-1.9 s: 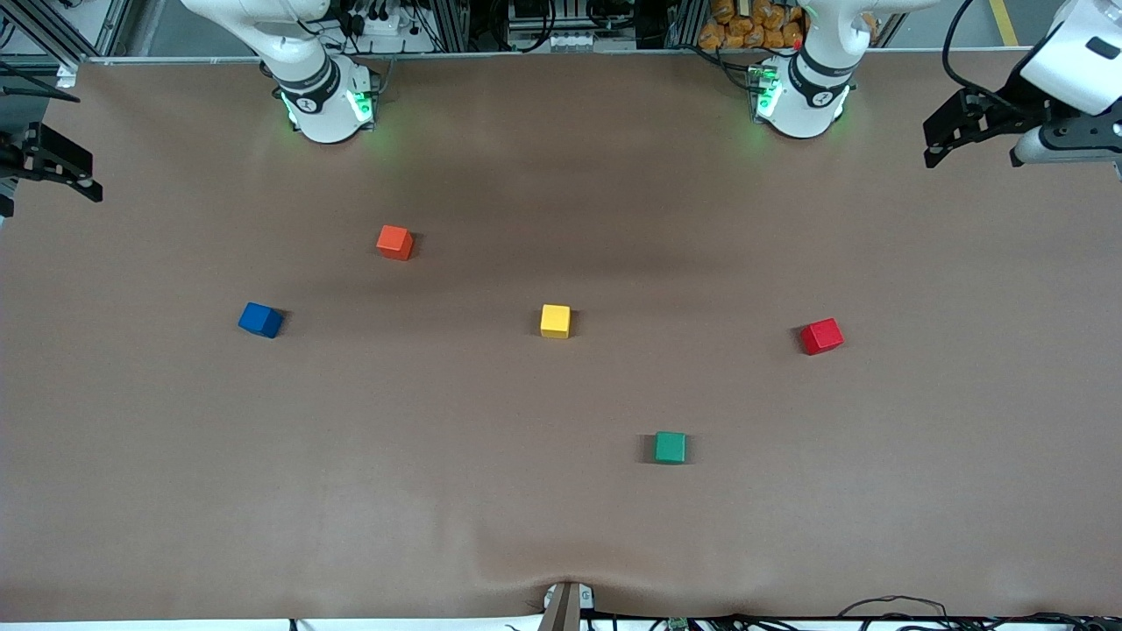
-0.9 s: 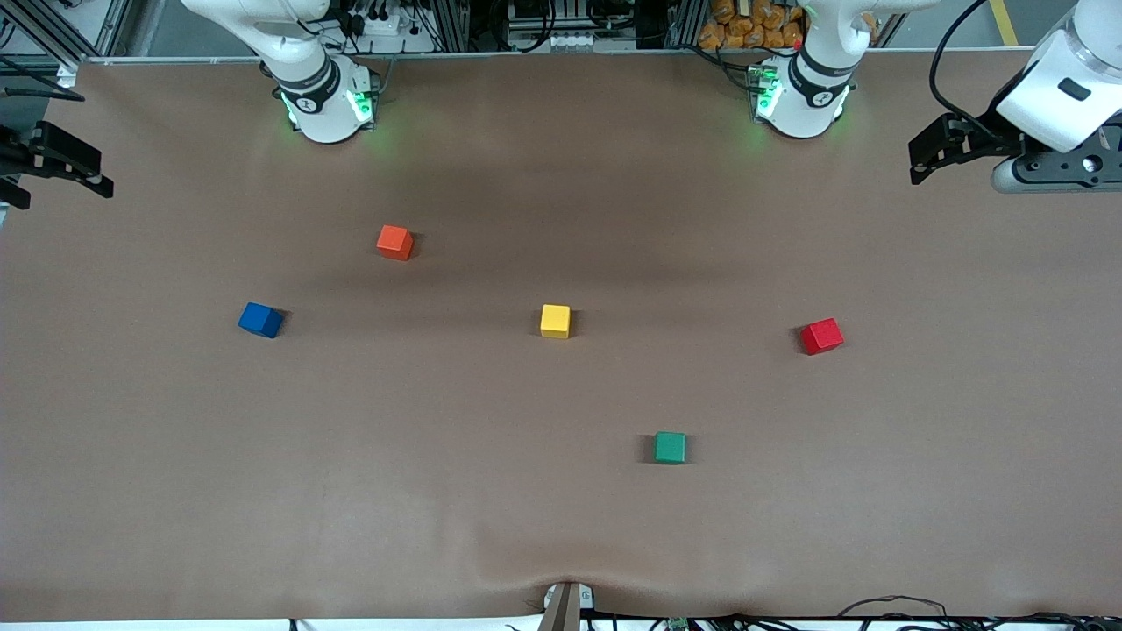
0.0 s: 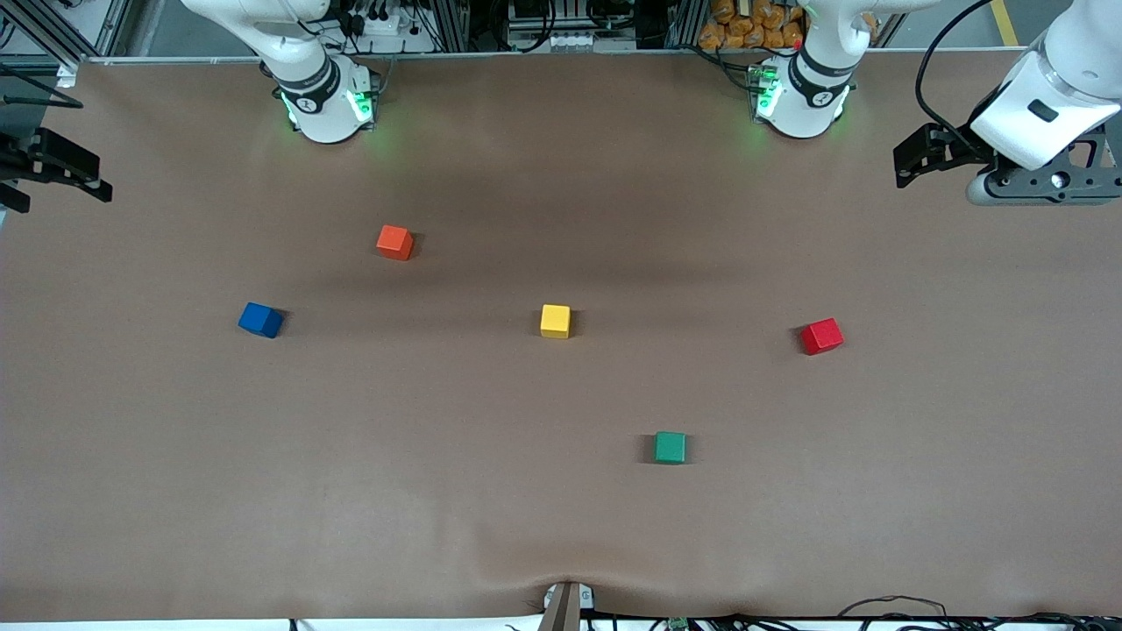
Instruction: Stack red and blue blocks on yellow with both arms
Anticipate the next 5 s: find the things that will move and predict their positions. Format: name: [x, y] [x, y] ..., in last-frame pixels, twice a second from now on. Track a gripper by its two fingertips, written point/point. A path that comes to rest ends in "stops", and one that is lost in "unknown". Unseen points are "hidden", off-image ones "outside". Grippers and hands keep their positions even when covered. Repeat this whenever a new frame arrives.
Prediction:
robot's left gripper: [904, 185]/[980, 184] [903, 186]/[979, 185] [901, 188]/[976, 187] [897, 190]/[971, 188] [894, 196]/[965, 193] [915, 214]/[983, 207] [928, 221]/[994, 212] [926, 230]/[990, 220] [920, 246]/[984, 238] [912, 252]/[974, 245] [909, 253]/[971, 246]

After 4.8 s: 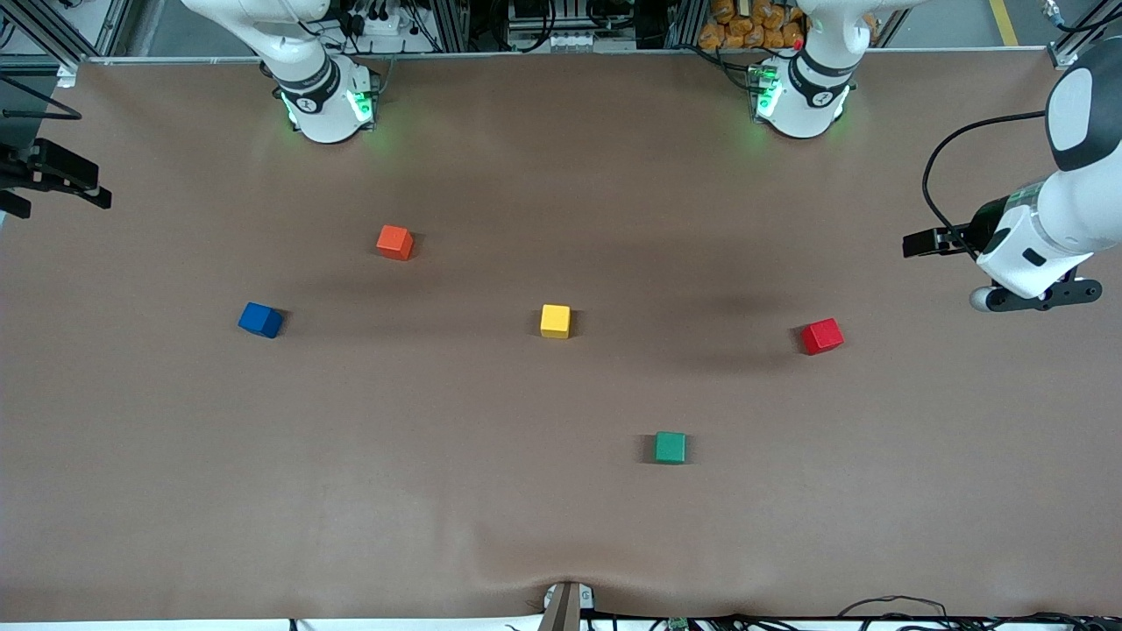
robot's left gripper: [910, 253]/[972, 245] [901, 256]/[963, 249] [873, 276]/[928, 270] [849, 303]/[899, 293] [831, 316]/[878, 305] [820, 330]/[863, 318] [810, 335]/[851, 322] [807, 335]/[847, 323] [805, 338]/[841, 326] [811, 342]/[835, 334] [823, 337]/[848, 330]

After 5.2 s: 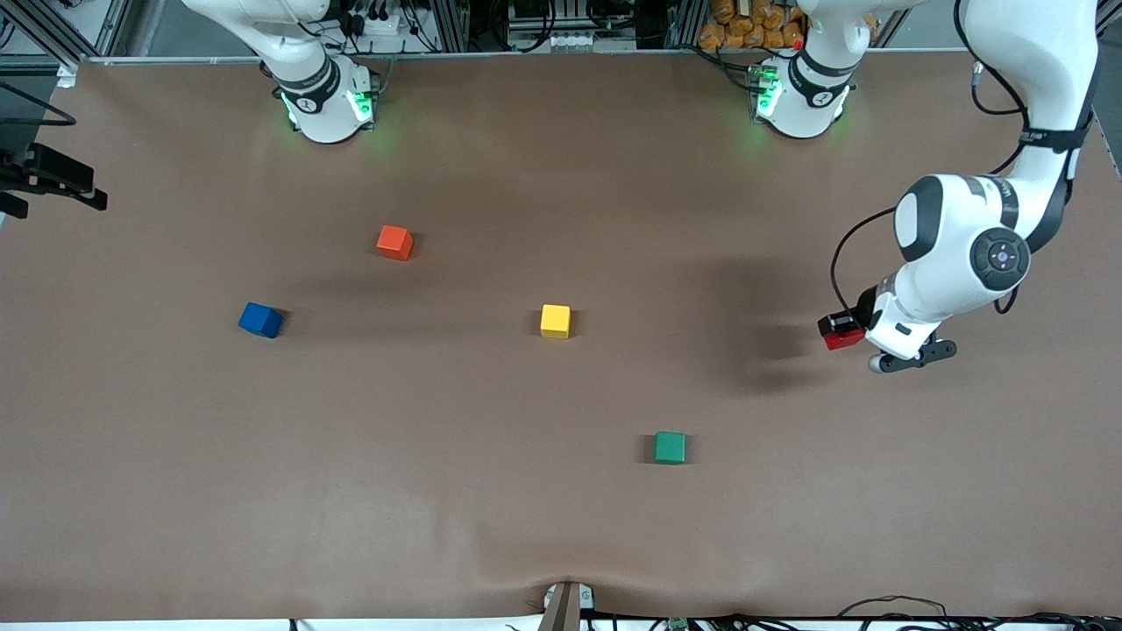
red block: [841, 331] [838, 324] [835, 317] [790, 306] [758, 296] [726, 285] [694, 277] hidden hidden hidden [554, 309]
robot's left gripper: [827, 332]/[853, 325] [842, 325]/[872, 318] [818, 316]/[849, 310] [773, 302]/[806, 299] [746, 293]/[779, 292] [711, 281]/[744, 283] [672, 272]/[704, 277] [625, 275]/[656, 279] [586, 279]/[616, 281] [557, 293]/[586, 294] [540, 299]/[568, 301]
robot's right gripper: [29, 211]/[103, 203] [27, 211]/[101, 204] [27, 211]/[101, 204] [27, 211]/[100, 204] [27, 211]/[100, 204] [27, 211]/[100, 204] [27, 211]/[100, 204] [27, 211]/[100, 204] [28, 212]/[101, 205] [36, 220]/[108, 213] [63, 245]/[128, 239]

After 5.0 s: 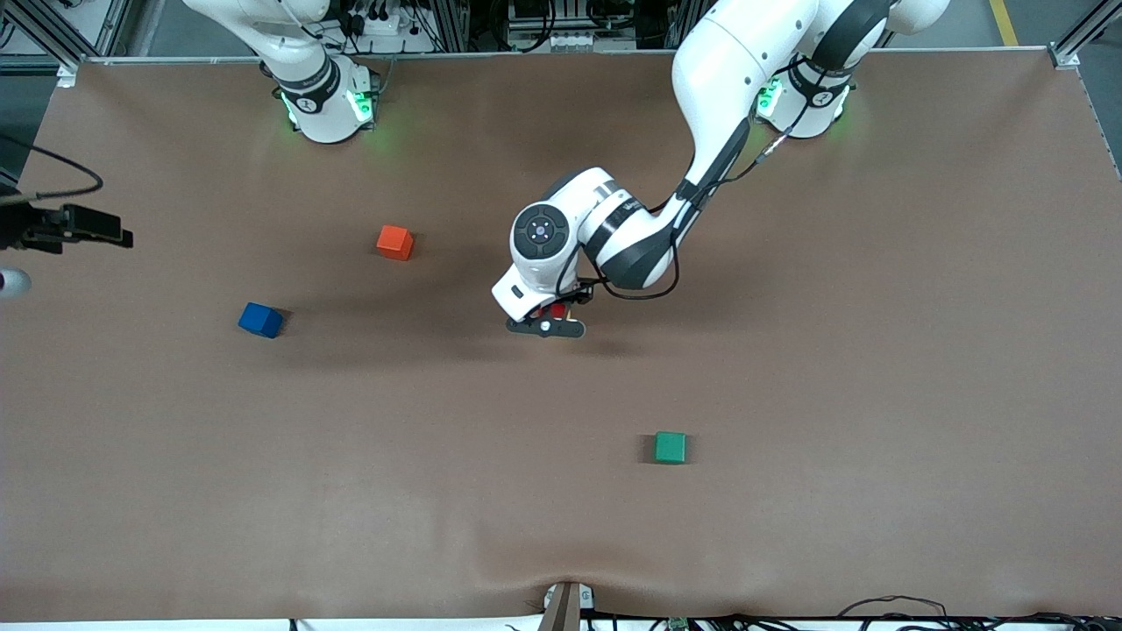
robot's left gripper: [541, 299]/[568, 301] [542, 302]/[569, 304] [543, 309]/[571, 312] [543, 313]/[570, 317] [542, 313]/[569, 317] [541, 315]/[568, 318] [540, 315]/[569, 317] [528, 311]/[574, 313] [552, 291]/[609, 289] [796, 272]/[868, 259] [944, 248]/[1017, 233]
robot's right gripper: [62, 245]/[128, 239] [59, 256]/[121, 253] [61, 263]/[124, 259] [105, 279]/[162, 281] [144, 289]/[195, 292] [173, 307]/[221, 311] [206, 310]/[250, 318] [218, 313]/[262, 321] [223, 311]/[266, 319] [232, 312]/[274, 319] [237, 314]/[273, 321]

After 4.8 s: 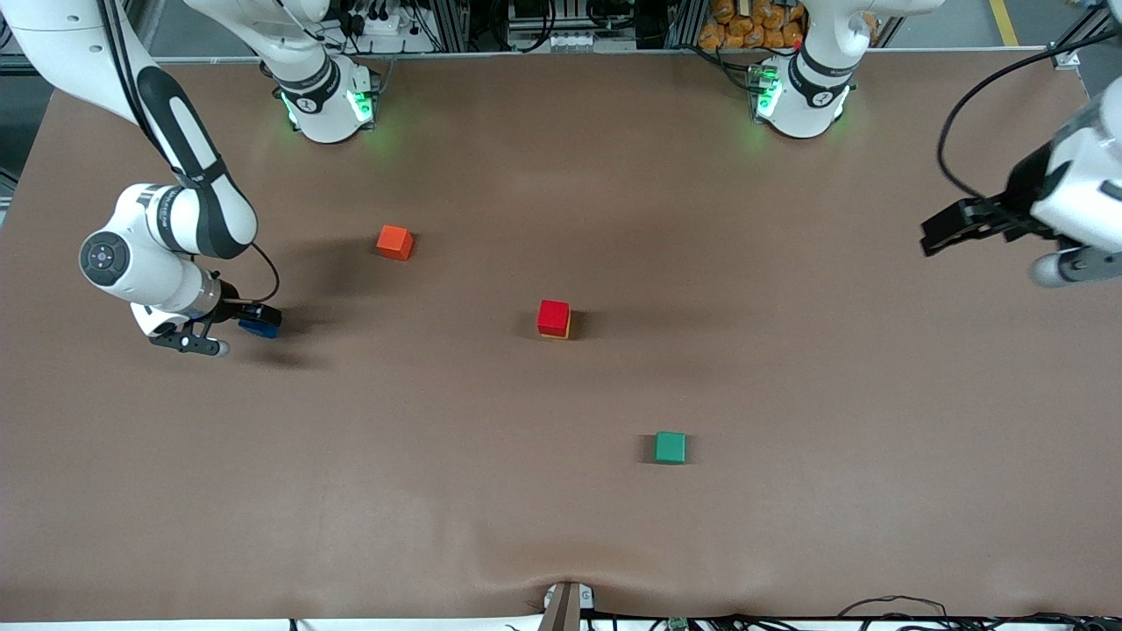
blue block: [261, 319] [261, 319] [256, 315] [251, 309] [268, 295] [300, 272] [361, 256] [482, 277] [521, 288] [545, 292] [554, 298]
robot's left gripper: [929, 252]/[1004, 238] [939, 227]/[1010, 212] [939, 210]/[1011, 193] [941, 196]/[1016, 183] [932, 204]/[1007, 194] [920, 207]/[996, 202] [928, 199]/[1006, 194] [927, 198]/[1006, 193] [917, 197]/[995, 193] stops
robot's right gripper: [234, 314]/[274, 321] [241, 314]/[274, 319] [240, 311]/[264, 313] [224, 304]/[251, 306] [239, 298]/[268, 295] [251, 277]/[283, 274] [339, 245]/[375, 245] [471, 267]/[505, 269] [505, 280]/[538, 283] [534, 278]/[565, 280] [539, 287]/[570, 288]

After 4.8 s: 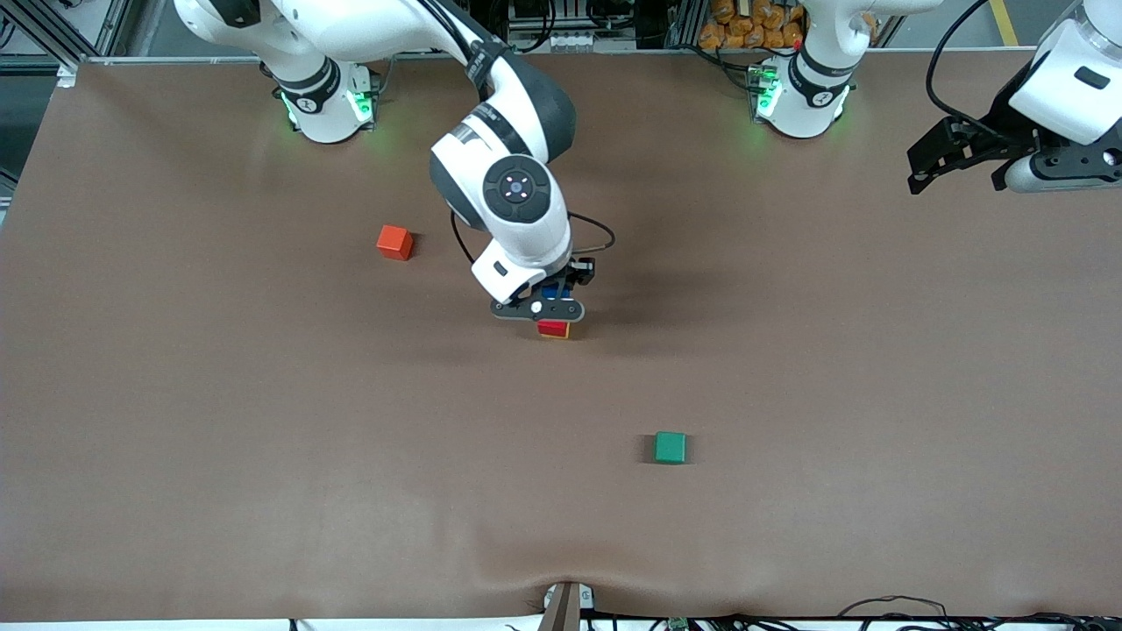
robot's right gripper: [538, 283]/[569, 284] [541, 294]/[571, 295] [541, 297]/[571, 298] [542, 302]/[572, 303] [539, 304]/[569, 305] [539, 305]/[568, 306] [540, 304]/[569, 305] [527, 301]/[577, 304] [511, 294]/[564, 300] [423, 276]/[480, 291] [287, 274]/[345, 296]

